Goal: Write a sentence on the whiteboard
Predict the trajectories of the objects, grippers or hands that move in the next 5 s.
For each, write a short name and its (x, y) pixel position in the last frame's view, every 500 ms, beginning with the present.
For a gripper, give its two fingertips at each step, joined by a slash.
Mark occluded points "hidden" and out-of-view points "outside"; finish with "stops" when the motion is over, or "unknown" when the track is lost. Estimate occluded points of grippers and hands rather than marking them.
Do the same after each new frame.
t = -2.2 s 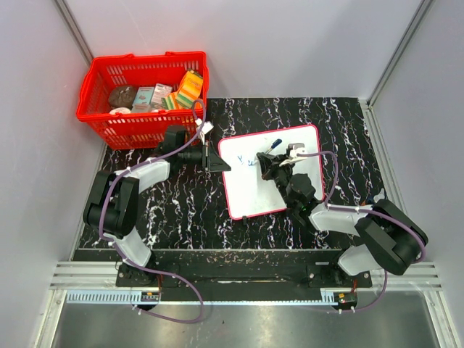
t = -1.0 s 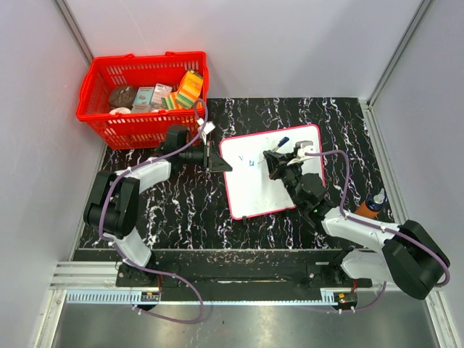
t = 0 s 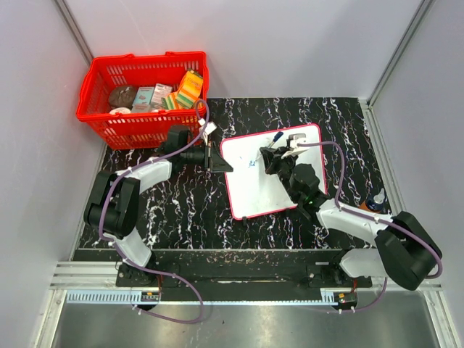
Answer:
blue-capped marker: (270, 146) (271, 145) (271, 146) (271, 147) (271, 147) (272, 146) (273, 146) (275, 150) (277, 148) (281, 145) (282, 146)
robot's right gripper: (265, 147)/(265, 147) (267, 145)/(268, 145) (267, 148)/(267, 148) (267, 149)/(267, 149) (269, 146)/(270, 146) (268, 147)/(268, 147) (269, 147)/(269, 147) (272, 152)/(272, 152) (273, 149)/(273, 149) (274, 147)/(274, 147) (278, 146)/(278, 146)

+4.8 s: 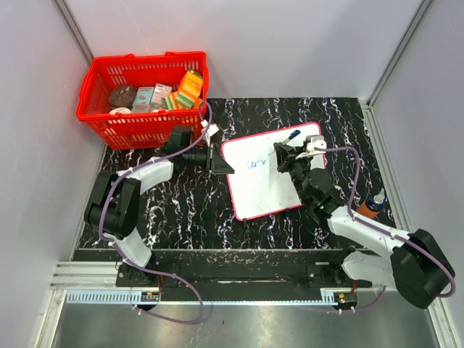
blue-capped marker: (284, 143) (280, 149) (279, 149) (283, 147) (283, 145) (282, 145) (283, 147) (283, 148) (285, 149) (289, 147) (297, 143)
robot's right gripper: (279, 143)/(279, 143) (276, 150)/(276, 150) (275, 151)/(275, 151) (279, 148)/(279, 148) (280, 146)/(281, 146) (277, 146)/(277, 146) (278, 149)/(278, 149) (278, 150)/(279, 150) (280, 150)/(281, 150) (284, 149)/(285, 149) (289, 147)/(290, 147)

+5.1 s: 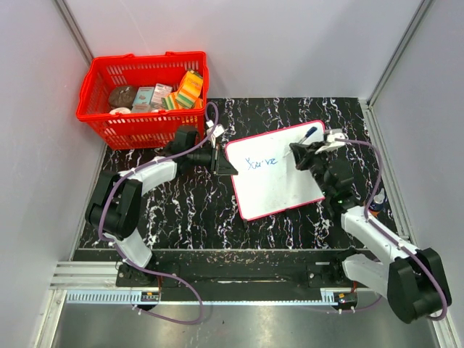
red-framed whiteboard: (281, 170) (281, 170) (282, 170) (281, 170) (274, 172) (267, 174) stops
blue-capped marker: (300, 142) (319, 131) (316, 137) (311, 141) (311, 143) (310, 145) (305, 148) (295, 151) (289, 152) (286, 151) (283, 149)
robot's left gripper: (238, 173)/(238, 173) (238, 173)/(238, 173) (238, 174)/(238, 174) (239, 169)/(239, 169) (224, 170)/(224, 170) (218, 177)/(218, 177) (219, 177)/(219, 177) (220, 175)/(221, 175) (219, 175)/(220, 176) (218, 174)/(220, 176) (213, 175)/(215, 177)
robot's right gripper: (294, 144)/(294, 144) (315, 130)/(315, 130) (295, 145)/(295, 145) (306, 143)/(306, 143) (308, 145)/(308, 145) (305, 146)/(305, 146) (297, 148)/(297, 148) (284, 153)/(284, 153) (285, 149)/(285, 149) (281, 150)/(281, 150) (278, 149)/(278, 149)

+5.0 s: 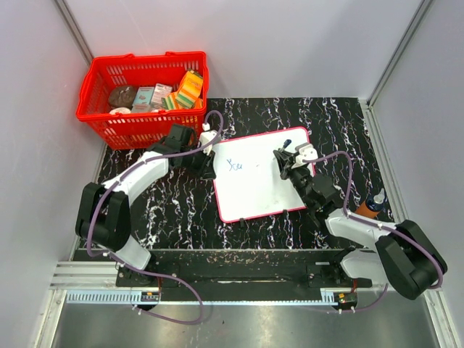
blue-capped marker: (283, 149) (287, 151) (293, 153) (296, 153) (296, 154) (292, 154) (287, 154) (285, 155) stops
robot's left gripper: (213, 174)/(215, 176) (209, 179)/(209, 179) (191, 158)/(204, 166) (203, 160)/(212, 159) (218, 163)/(222, 162) (222, 163)/(222, 163) (220, 167)/(220, 167) stops
robot's right gripper: (278, 149)/(278, 149) (279, 148)/(279, 148) (289, 149)/(289, 149) (291, 151)/(292, 151) (290, 152)/(291, 152) (285, 154)/(286, 154) (282, 154)/(282, 154) (281, 154)/(281, 154) (280, 157)/(280, 157) stops

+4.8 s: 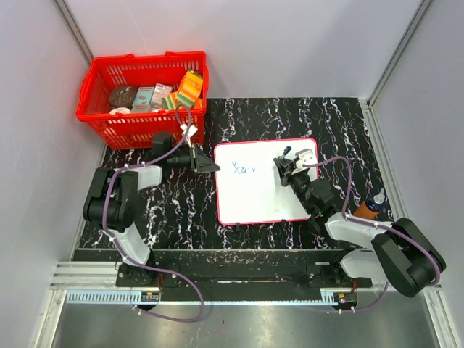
blue-capped marker: (283, 157) (284, 158) (284, 157) (284, 159) (283, 162) (282, 162) (285, 160) (292, 159) (294, 159) (294, 159) (289, 159)
robot's right gripper: (278, 157)/(278, 157) (281, 158)/(281, 158) (280, 156)/(281, 156) (281, 159)/(281, 159) (279, 162)/(280, 162) (278, 163)/(278, 162) (280, 160)/(280, 160) (288, 157)/(288, 157) (289, 158)/(289, 158) (290, 158)/(290, 158) (285, 159)/(285, 159)

